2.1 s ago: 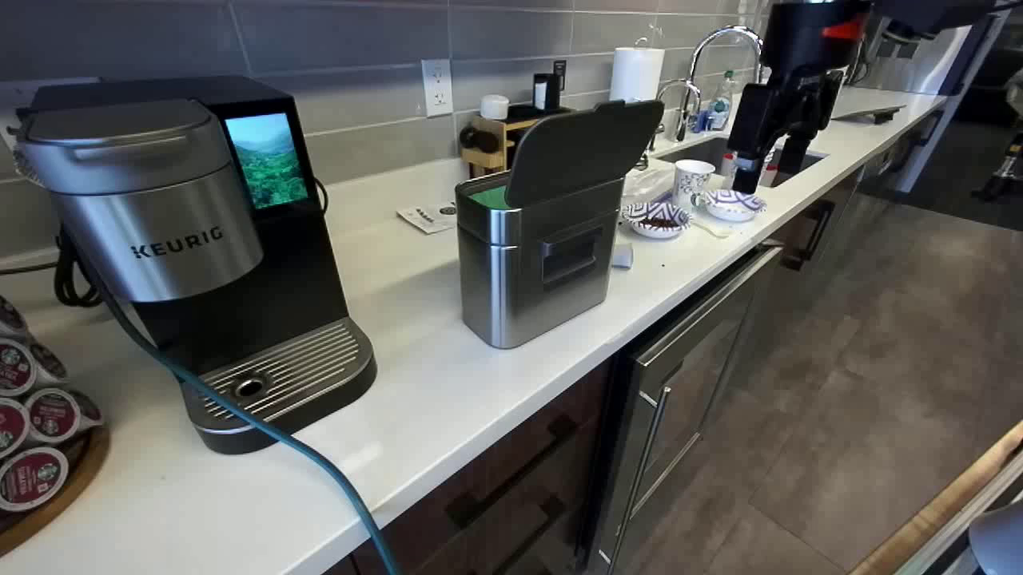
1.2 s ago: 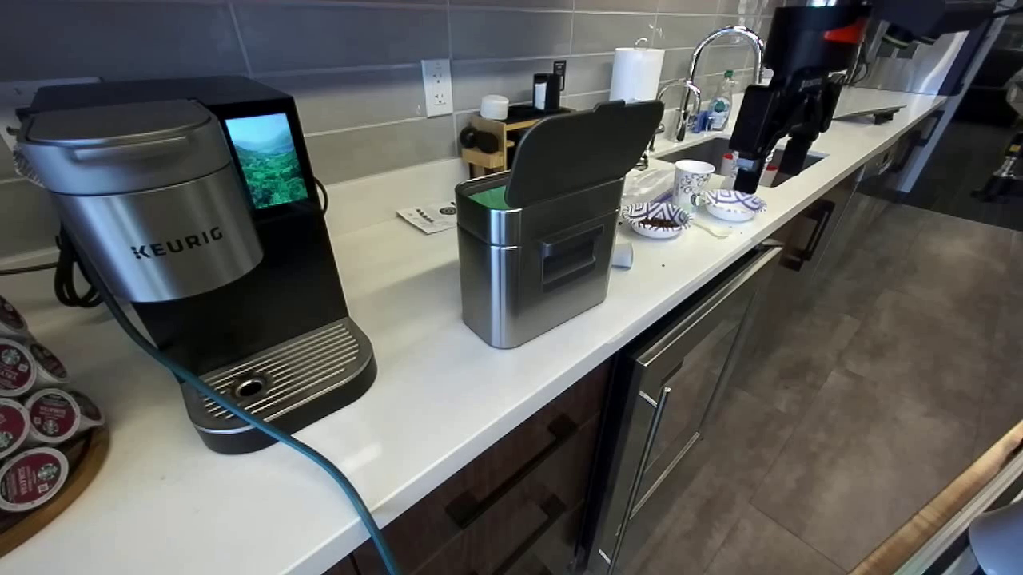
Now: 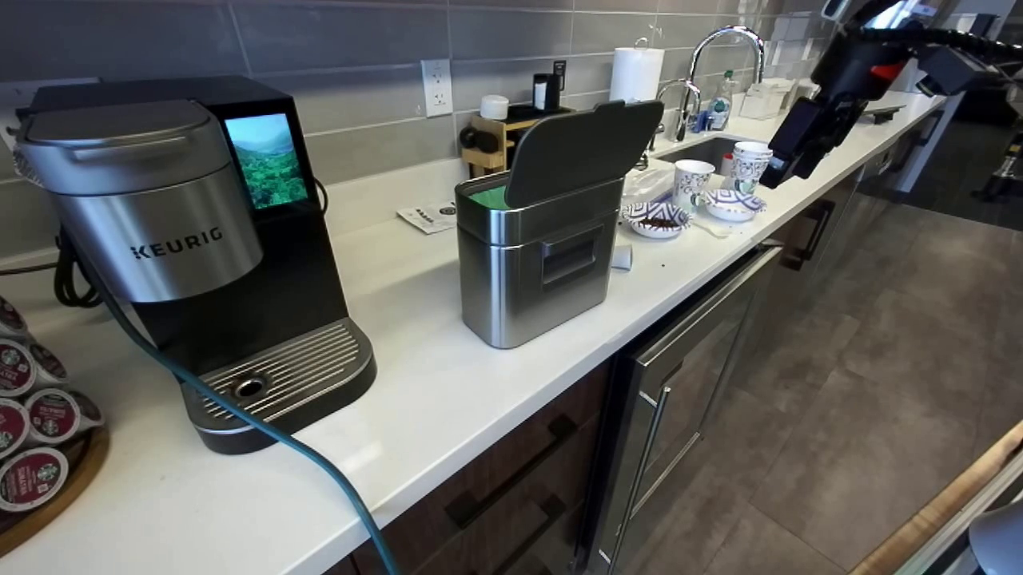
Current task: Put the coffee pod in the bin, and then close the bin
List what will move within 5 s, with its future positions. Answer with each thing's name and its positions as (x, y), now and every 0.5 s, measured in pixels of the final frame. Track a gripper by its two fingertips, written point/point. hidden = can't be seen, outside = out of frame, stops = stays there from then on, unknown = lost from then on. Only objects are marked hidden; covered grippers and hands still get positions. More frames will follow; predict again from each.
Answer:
gripper: (797, 176)/(767, 185) (796, 176)/(770, 187) (782, 178)/(782, 193) (735, 190)/(742, 207) (692, 203)/(699, 221) (681, 207)/(688, 225) (667, 220)/(678, 238) (652, 224)/(665, 244) (637, 229)/(648, 249) (624, 235)/(633, 254) (615, 243)/(622, 261)

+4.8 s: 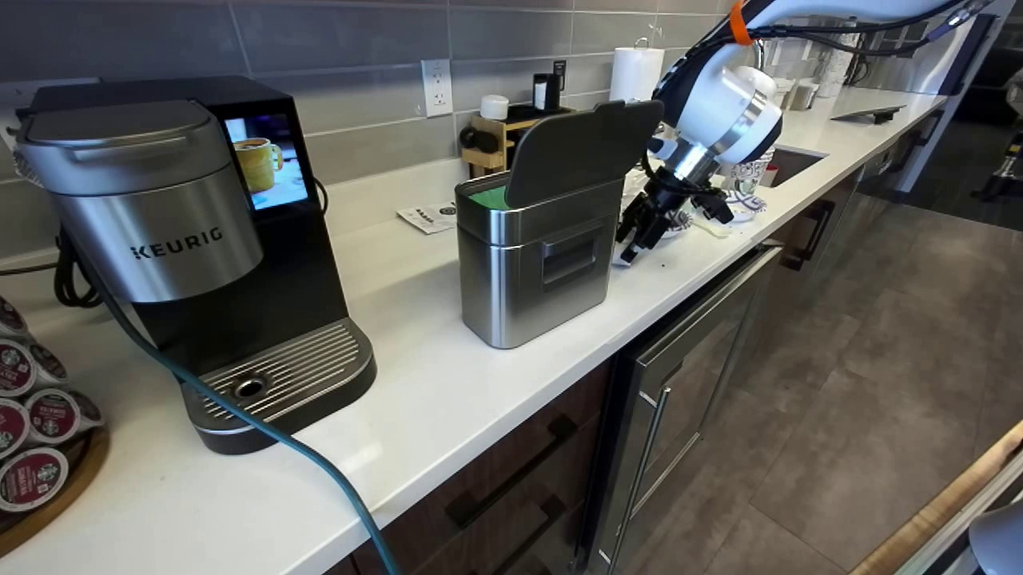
white coffee pod: (622, 256) (620, 254) (619, 252) (623, 243) (632, 217) (647, 173) (637, 146) (612, 84) (603, 65) (588, 75) hidden
gripper: (618, 241)/(626, 259) (613, 250)/(617, 262) (611, 251)/(610, 255) (619, 244)/(614, 247) (629, 222)/(623, 221) (642, 181)/(635, 176) (626, 164)/(620, 155) (605, 93)/(604, 74) (590, 78)/(593, 51) (571, 89)/(573, 62) (567, 97)/(571, 45)

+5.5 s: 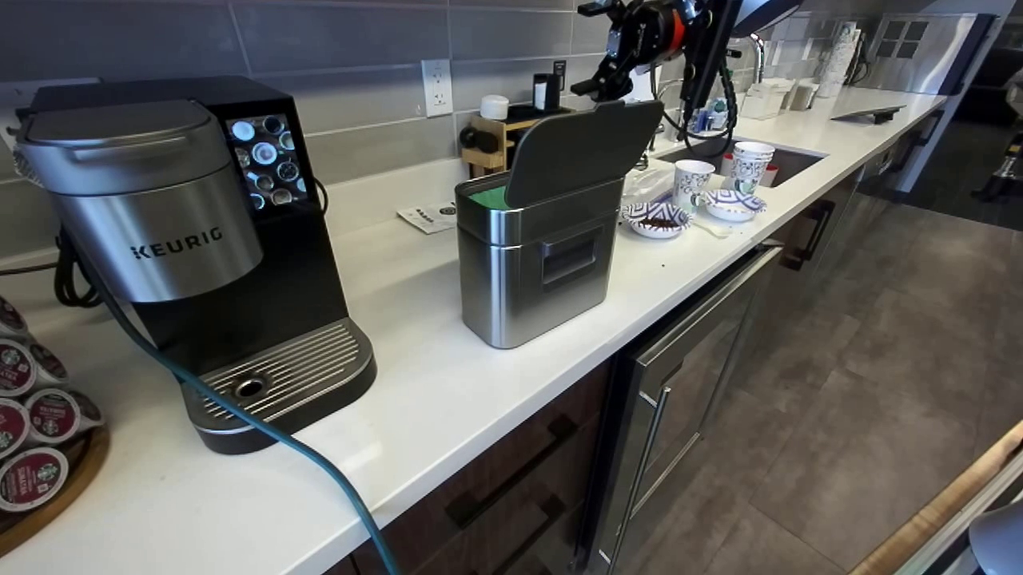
gripper: (574, 89)/(581, 16) (611, 55)/outside (658, 28)/outside (669, 36)/outside (670, 39)/outside (674, 45)/outside (666, 32)/(686, 5) (649, 36)/(646, 22) (679, 36)/(660, 23) (691, 59)/(665, 49) (701, 95)/(672, 88)

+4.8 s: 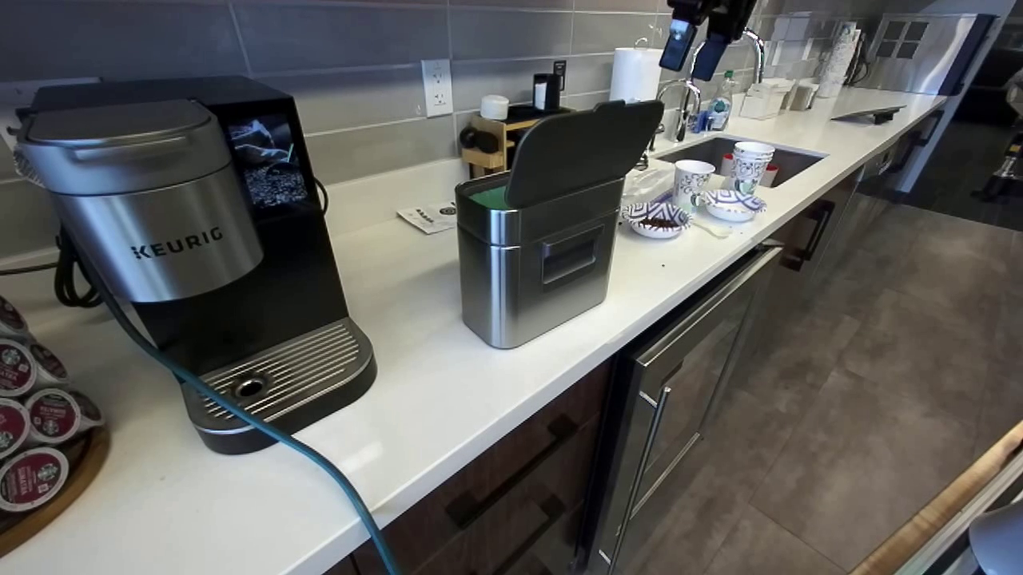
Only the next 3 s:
dark grey bin lid: (582, 152) (582, 152) (582, 152) (570, 145) (539, 180) stops
gripper: (697, 79)/(668, 70) (701, 112)/(673, 107) (675, 121)/(646, 121) (640, 119)/(612, 123) (620, 121)/(592, 127) (615, 97)/(585, 98) (634, 59)/(602, 51)

